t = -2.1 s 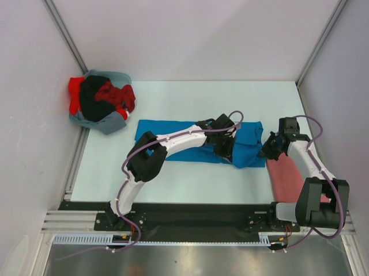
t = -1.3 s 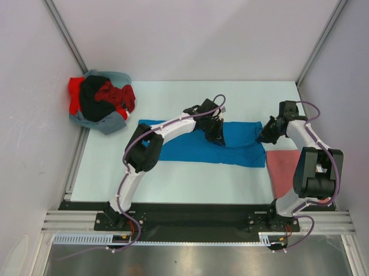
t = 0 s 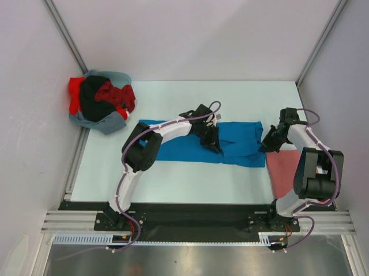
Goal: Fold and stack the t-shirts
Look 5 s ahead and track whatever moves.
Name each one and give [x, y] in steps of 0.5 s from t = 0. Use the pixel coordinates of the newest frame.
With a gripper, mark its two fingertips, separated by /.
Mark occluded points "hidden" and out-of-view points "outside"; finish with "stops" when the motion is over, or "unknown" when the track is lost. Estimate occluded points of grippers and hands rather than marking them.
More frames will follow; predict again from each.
robot's left gripper: [219, 152]/[220, 152] [220, 149]/[221, 149] [220, 149]/[221, 149] [220, 154]/[220, 154] [221, 150]/[221, 150] [220, 145]/[220, 145] [218, 142]/[218, 142] [228, 151]/[228, 151] [221, 150]/[221, 150] [202, 134]/[205, 134] [168, 143]/[170, 142]
robot's right gripper: [260, 150]/[260, 150] [259, 149]/[259, 149] [257, 152]/[257, 152] [257, 151]/[257, 151] [257, 153]/[257, 153] [257, 158]/[258, 159] [260, 143]/[266, 146] [253, 146]/[253, 146] [253, 146]/[253, 146] [250, 130]/[259, 136] [244, 148]/[244, 148]

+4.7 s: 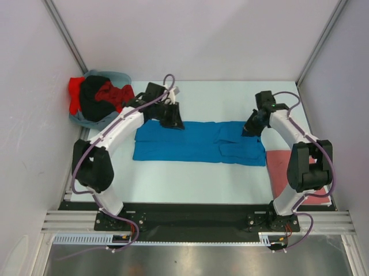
blue t-shirt: [200, 142] [200, 142] [200, 141] [200, 137] [201, 132] [203, 128] [205, 128] [207, 127] [208, 127] [208, 129] [208, 144]
robot's left gripper: [183, 129]/[185, 129] [167, 142]/[169, 142] [163, 142]/[165, 142] [163, 143]/[165, 142] [162, 139]/[164, 138] [166, 129]/[169, 129] [168, 136]/[171, 135] [161, 125]/[164, 125] [154, 138]/[158, 138] [154, 140]/[158, 139] [157, 141]/[163, 140]
robot's right gripper: [243, 135]/[244, 135] [245, 151]/[245, 151] [242, 146]/[242, 146] [243, 140]/[243, 140] [244, 114]/[244, 114] [247, 112]/[247, 112] [256, 112]/[258, 113] [201, 124]/[201, 124] [187, 141]/[187, 141] [184, 154]/[184, 154] [203, 179]/[203, 179]

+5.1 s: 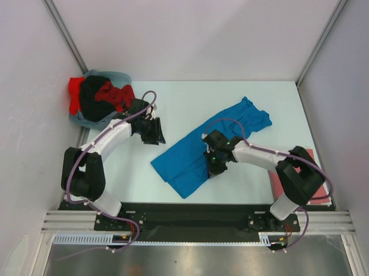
robot's left gripper: [159, 143]/[165, 142] [161, 154]/[169, 153] [157, 161]/[166, 161] [159, 162]/[159, 162] [164, 168]/[164, 168] [185, 188]/[185, 188] [175, 167]/[183, 167] [183, 128]/[191, 126] [190, 107]/[198, 104] [197, 102]/[202, 99] [199, 99]/[199, 99]
robot's right gripper: [209, 177]/[209, 177] [227, 153]/[236, 157] [250, 138]/[258, 149] [257, 126]/[261, 131] [251, 112]/[252, 113] [221, 101]/[222, 101] [229, 101]/[229, 101] [232, 97]/[236, 100] [236, 97]/[243, 103] [234, 95]/[241, 102] [235, 96]/[239, 100]

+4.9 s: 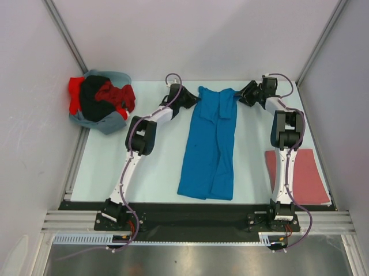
blue t-shirt: [210, 145] [207, 140] stops
robot's left gripper: [199, 99]/[199, 99] [189, 96]/[189, 96] [178, 99]/[183, 96] [202, 129]/[208, 129] [207, 177]/[211, 178] [213, 180]/[217, 181] [213, 183]/[213, 183] [215, 184]/[215, 184] [210, 187]/[210, 187] [205, 187]/[211, 188] [173, 182]/[179, 182]
robot's right gripper: [235, 96]/[239, 101] [230, 93]/[232, 94] [231, 93]/[237, 100] [232, 128]/[241, 135] [232, 161]/[242, 168] [232, 162]/[243, 169] [232, 165]/[243, 172] [230, 166]/[241, 172] [227, 172]/[236, 177] [226, 175]/[235, 180] [227, 183]/[233, 187]

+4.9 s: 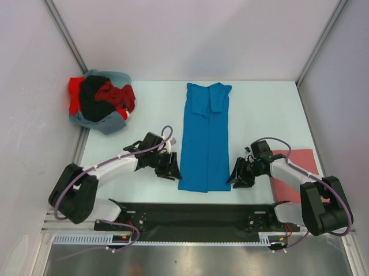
blue t-shirt: [206, 138] [206, 138] [206, 139] [207, 145] [207, 133] [207, 124] stops
robot's left gripper: [176, 179]/[182, 179] [177, 182]/[182, 181] [183, 187]/[183, 187] [183, 194]/[183, 194] [191, 154]/[191, 154] [189, 125]/[189, 125] [186, 127]/[186, 127] [186, 126]/[186, 126] [176, 123]/[179, 122] [170, 139]/[174, 138] [170, 141]/[174, 139]
robot's right gripper: [227, 183]/[233, 186] [225, 184]/[230, 188] [229, 188]/[229, 188] [233, 194]/[233, 194] [230, 159]/[230, 159] [228, 128]/[228, 128] [228, 126]/[228, 126] [228, 122]/[228, 122] [229, 122]/[237, 126] [208, 131]/[212, 131] [207, 108]/[212, 109]

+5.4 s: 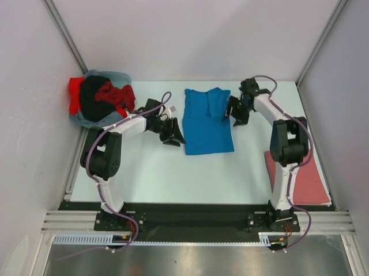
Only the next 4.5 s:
blue t-shirt: [208, 122] [208, 122] [208, 122] [208, 122] [208, 124] [211, 135] stops
robot's left gripper: [180, 145]/[185, 143] [183, 150]/[188, 148] [179, 157]/[184, 155] [183, 155]/[189, 152] [187, 153]/[187, 153] [183, 164]/[183, 164] [178, 168]/[184, 165] [182, 170]/[188, 166] [184, 170]/[188, 167] [187, 169]/[187, 169]
robot's right gripper: [223, 121]/[234, 125] [227, 147]/[234, 151] [227, 165]/[229, 166] [229, 148]/[237, 152] [232, 155]/[232, 155] [232, 168]/[232, 168] [233, 172]/[238, 175] [231, 174]/[236, 178] [231, 170]/[235, 174] [233, 170]/[234, 171]

